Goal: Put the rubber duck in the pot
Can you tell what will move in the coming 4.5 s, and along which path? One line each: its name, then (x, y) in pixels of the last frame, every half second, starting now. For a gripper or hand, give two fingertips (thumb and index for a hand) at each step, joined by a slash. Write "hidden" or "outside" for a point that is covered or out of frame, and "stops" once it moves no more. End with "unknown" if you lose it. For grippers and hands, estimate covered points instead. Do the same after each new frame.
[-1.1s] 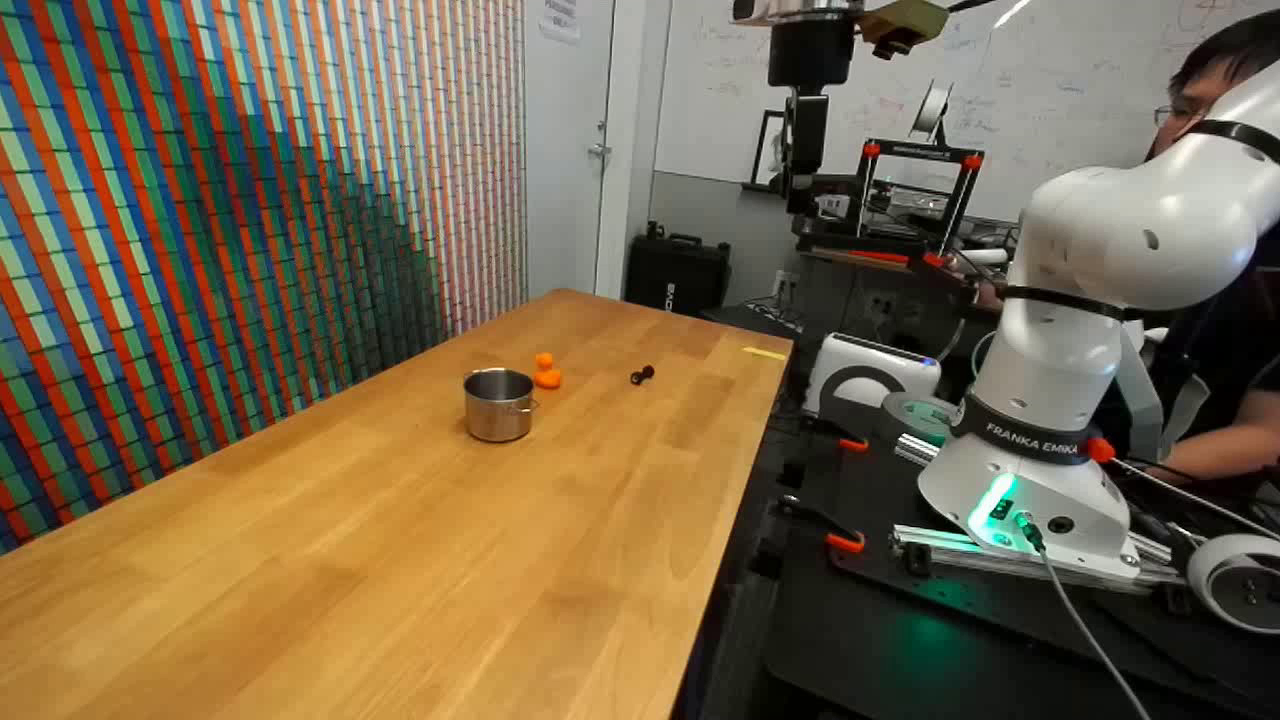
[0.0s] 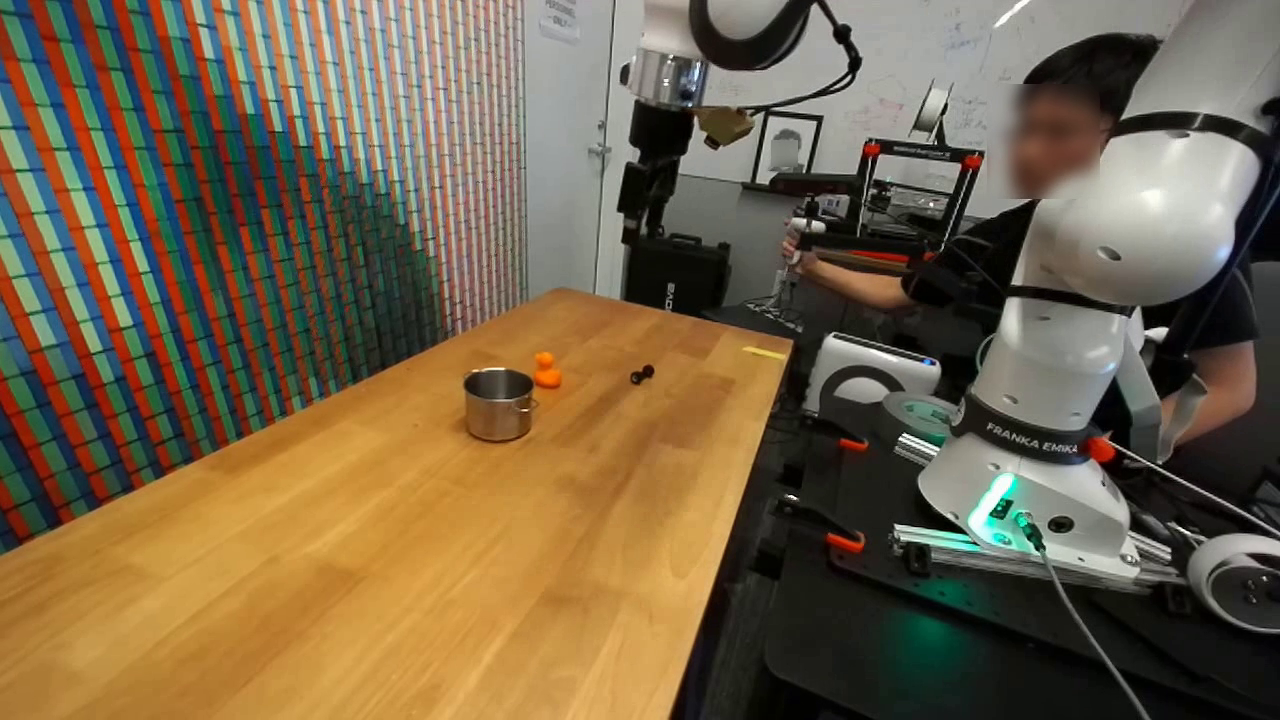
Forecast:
orange rubber duck: (546, 372) (546, 372) (546, 372) (549, 366) (553, 360) (555, 355) (533, 376) (512, 396) hidden hidden
human hand: (798, 250)/(784, 244) (764, 265)/(748, 268) (765, 280)/(749, 284) (780, 272)/(765, 276) (797, 261)/(782, 265) (812, 250)/(798, 254) (806, 252)/(791, 252) (801, 253)/(785, 251) (813, 215)/(799, 214) (859, 180)/(839, 185)
gripper: (651, 228)/(630, 245) (604, 284)/(573, 302) (562, 341)/(525, 361) (572, 355)/(535, 376) (573, 370)/(553, 381) (564, 357)/(546, 365) (530, 305)/(508, 309) (533, 326)/(509, 330) (546, 327)/(497, 337) (524, 236)/(478, 237)

